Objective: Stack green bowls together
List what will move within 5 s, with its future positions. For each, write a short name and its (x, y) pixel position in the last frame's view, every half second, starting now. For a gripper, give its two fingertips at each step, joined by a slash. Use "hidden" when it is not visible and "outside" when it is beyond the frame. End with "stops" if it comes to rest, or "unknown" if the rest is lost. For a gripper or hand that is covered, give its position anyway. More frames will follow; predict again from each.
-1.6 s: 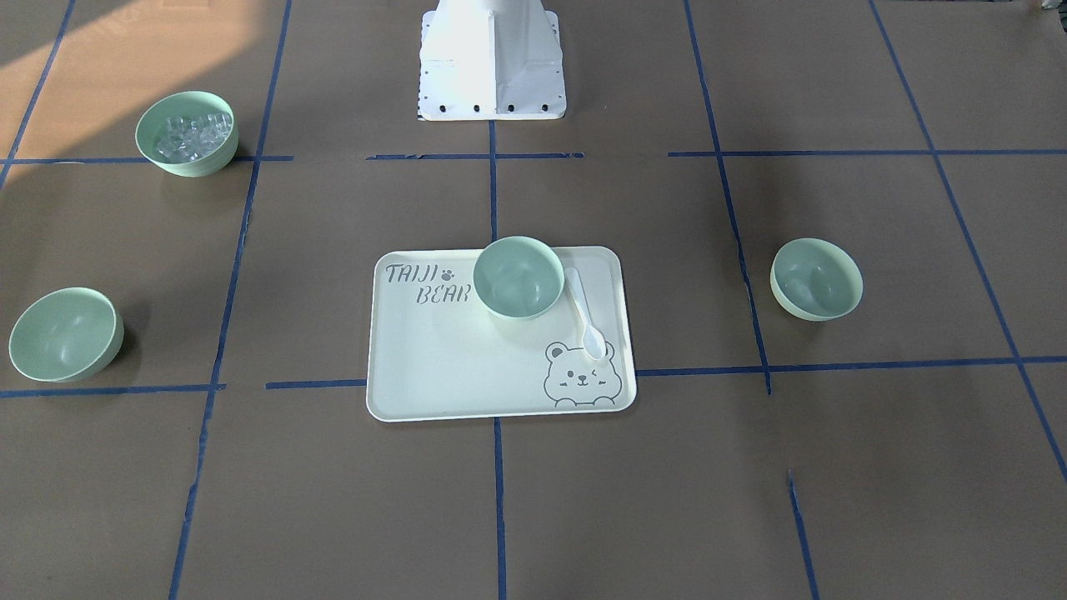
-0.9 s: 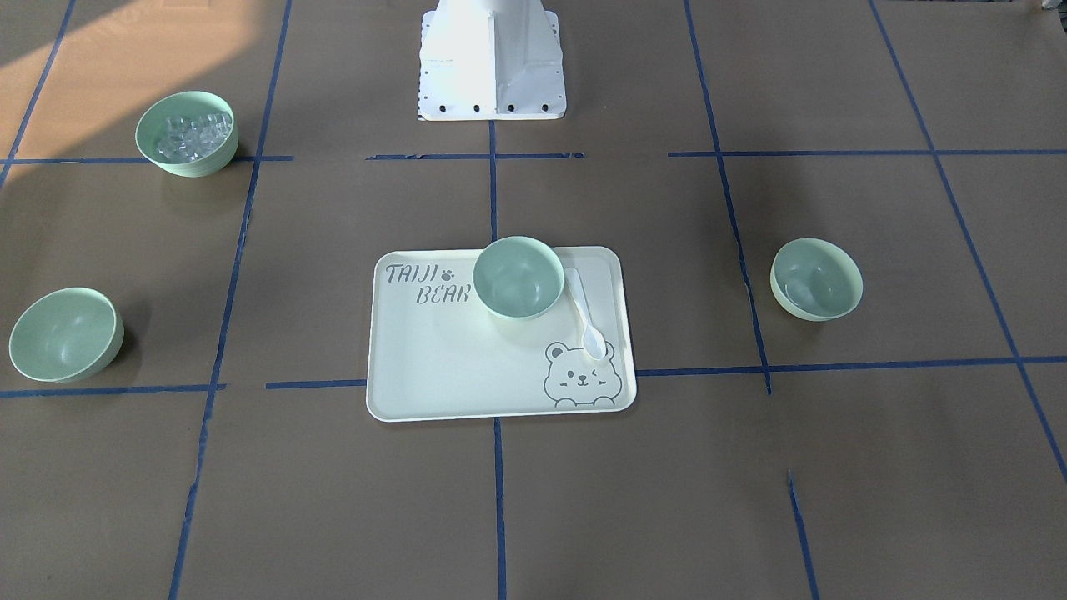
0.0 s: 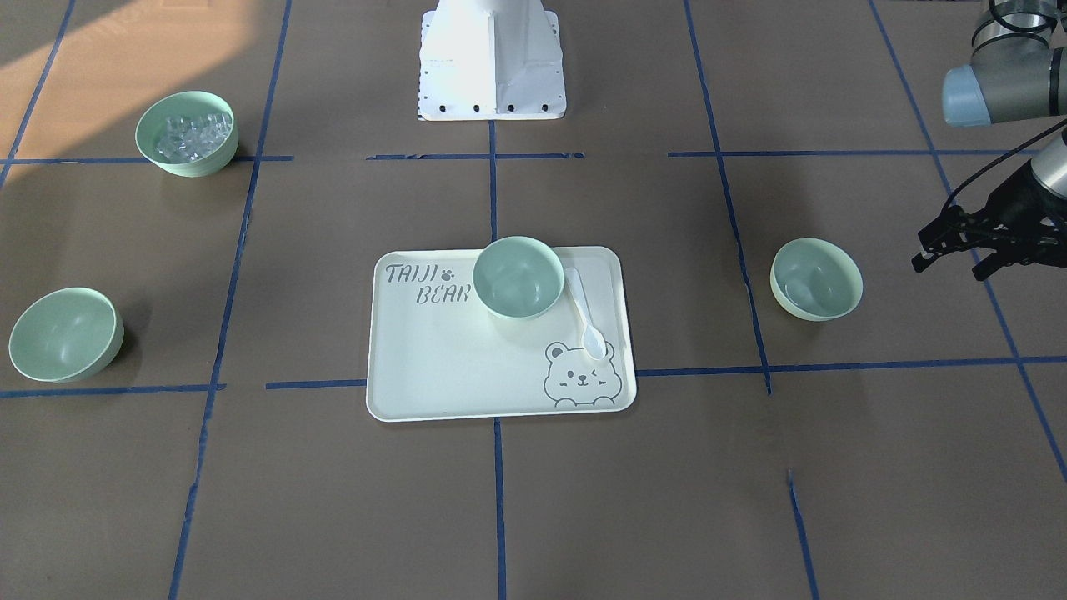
empty green bowl: (817, 278) (817, 278) (817, 278) (813, 275) (808, 271) (800, 262) (766, 255) (681, 254) (597, 254) (546, 255) (526, 260)
robot's left gripper: (973, 277)/(916, 268) (910, 283)/(856, 280) (883, 286)/(835, 286) (858, 288)/(839, 288) (844, 276)/(841, 276) (847, 256)/(845, 256) (814, 262)/(812, 262) (765, 262)/(763, 263) (643, 248)/(641, 249) (558, 249)/(556, 250) (553, 252)/(550, 253)
robot's right gripper: outside outside outside outside outside outside (35, 335)/outside (53, 336)/(6, 342) (40, 341)/(36, 342) (32, 350)/(29, 351) (29, 356)/(26, 357)

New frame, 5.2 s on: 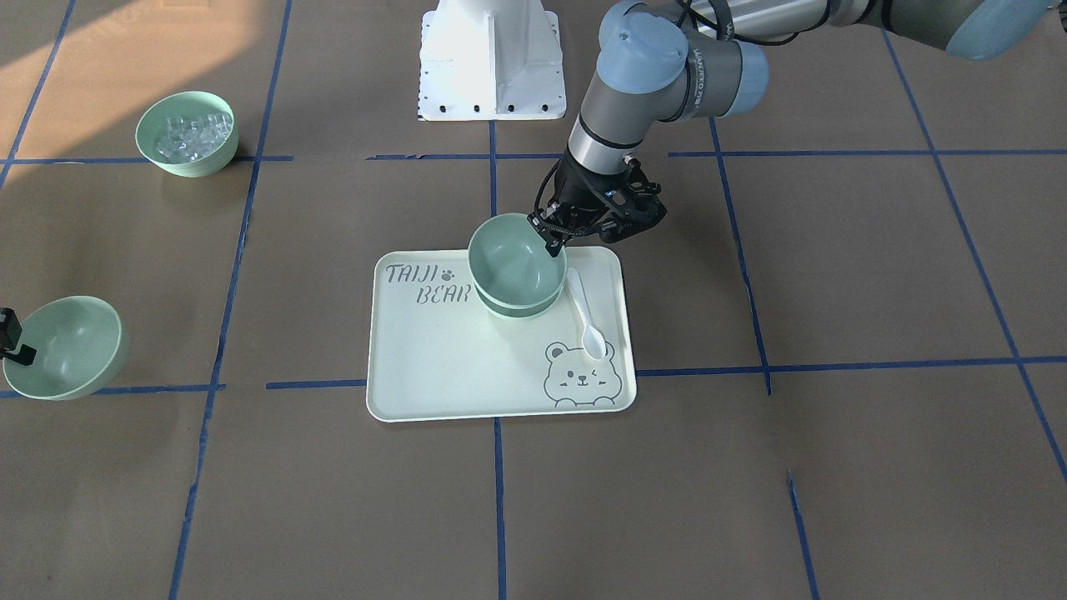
empty green bowl: (65, 348) (74, 349) (83, 350) (164, 337) (265, 316) (363, 293) (460, 270) (512, 260) (516, 265) stops
robot's left gripper: (555, 251)/(552, 252) (555, 250)/(551, 252) (583, 237)/(538, 253) (630, 233)/(573, 246) (736, 252)/(671, 262) (821, 265)/(751, 272) (911, 273)/(836, 275) (999, 286)/(918, 284) outside/(1006, 299) outside/(1046, 306) outside
robot's right gripper: (32, 358)/(29, 358) (35, 359)/(32, 359) (44, 359)/(41, 360) (110, 351)/(107, 352) (273, 332)/(270, 333) (393, 303)/(390, 303) (453, 278)/(450, 279) (472, 269)/(468, 269) (490, 272)/(474, 275) (493, 269)/(432, 277) (383, 269)/(317, 278)

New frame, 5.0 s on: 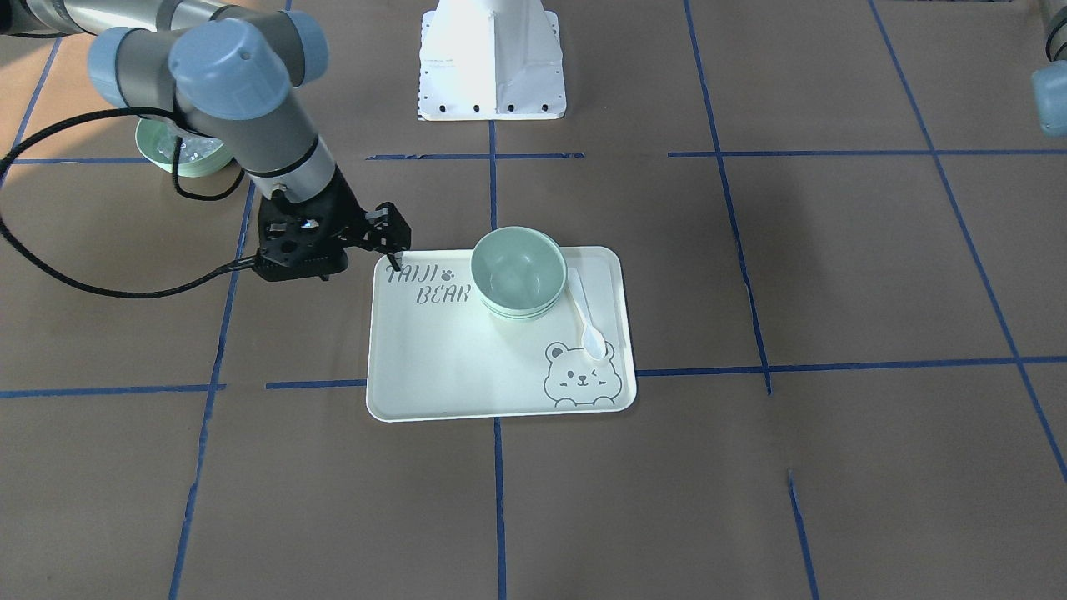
robot's right gripper: (396, 268)/(330, 277) (234, 283)/(162, 300) (77, 297)/(0, 318) outside outside outside outside outside outside stops

